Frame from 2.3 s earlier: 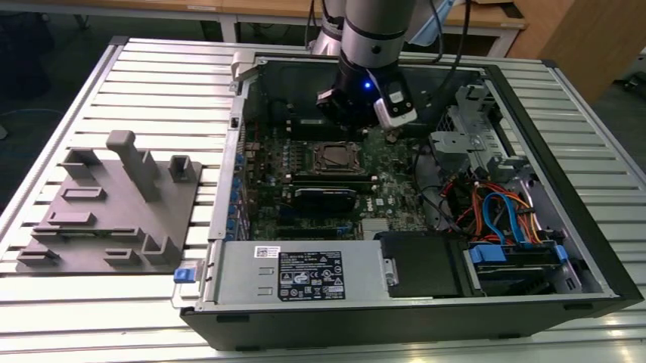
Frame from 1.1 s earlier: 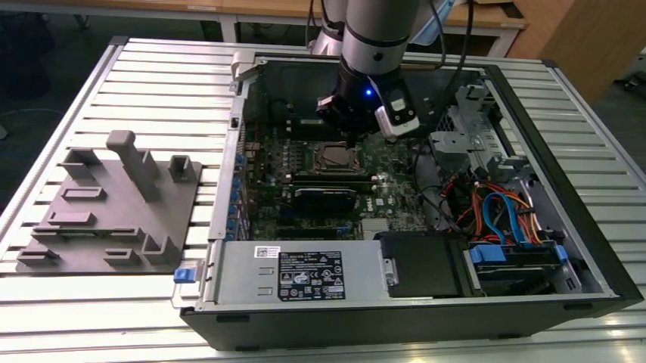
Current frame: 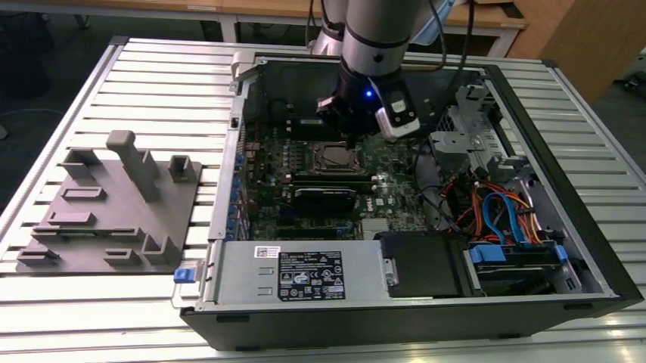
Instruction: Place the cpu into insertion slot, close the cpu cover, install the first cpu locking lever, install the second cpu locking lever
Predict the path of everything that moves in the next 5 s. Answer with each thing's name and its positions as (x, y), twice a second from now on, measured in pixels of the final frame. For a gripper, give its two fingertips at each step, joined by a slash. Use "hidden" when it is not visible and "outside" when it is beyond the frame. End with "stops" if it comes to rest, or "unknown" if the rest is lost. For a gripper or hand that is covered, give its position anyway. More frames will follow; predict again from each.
gripper: (349, 152)/(349, 152) (349, 155)/(349, 155) (347, 158)/(347, 158) (344, 161)/(344, 161) (344, 163)/(344, 163) (344, 163)/(344, 163) (344, 163)/(344, 163) (343, 165)/(343, 165) (338, 166)/(338, 166) (333, 167)/(333, 167) (332, 169)/(332, 169)

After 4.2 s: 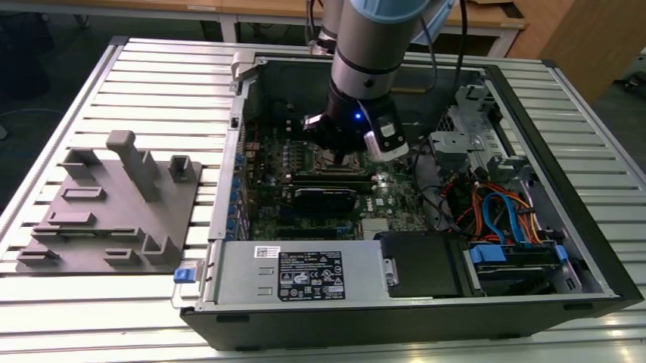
gripper: (336, 167)/(336, 167) (333, 168)/(333, 168) (331, 169)/(331, 169) (328, 170)/(328, 170) (326, 171)/(326, 171) (323, 171)/(323, 171) (322, 173)/(322, 173) (321, 171)/(321, 171) (320, 172)/(320, 172) (319, 174)/(319, 174) (318, 177)/(317, 177)

